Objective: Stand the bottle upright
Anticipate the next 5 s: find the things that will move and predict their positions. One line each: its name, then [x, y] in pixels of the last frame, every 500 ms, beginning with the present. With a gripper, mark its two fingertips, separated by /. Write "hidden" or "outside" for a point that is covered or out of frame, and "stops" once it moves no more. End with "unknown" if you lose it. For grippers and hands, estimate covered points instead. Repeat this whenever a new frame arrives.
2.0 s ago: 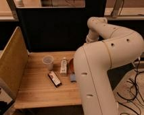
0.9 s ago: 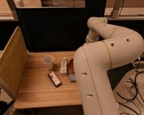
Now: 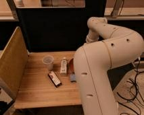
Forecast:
robot's right gripper: [82, 54]/[92, 49] [78, 53]/[88, 47] [70, 56]/[80, 50] [63, 56]/[74, 51] [62, 56]/[74, 52] [60, 62]/[69, 55] [59, 62]/[70, 57] [61, 59]/[73, 57] [60, 60]/[72, 57] [59, 62]/[71, 58] [58, 62]/[70, 58]

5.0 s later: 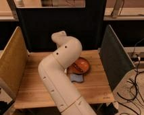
clear plastic bottle with white label: [64, 67] hidden hidden hidden hidden [64, 65] [66, 61] [68, 57] [65, 53] [64, 52] [65, 54]
robot's right gripper: [58, 62]/[70, 58] [59, 64]/[70, 60] [58, 64]/[70, 60] [60, 64]/[70, 61] [64, 63]/[67, 62] [64, 59]/[65, 59] [65, 53]/[65, 53] [67, 50]/[68, 50] [64, 45]/[65, 45] [61, 43]/[61, 43] [63, 46]/[64, 46]

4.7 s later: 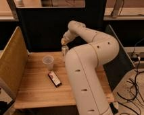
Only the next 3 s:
robot's right gripper: [63, 45]/[63, 45] [63, 46]/[64, 46] [62, 46]/[63, 46] [62, 47]/[63, 47] [62, 48]/[63, 47] [60, 49]/[65, 46] [58, 50]/[67, 45]

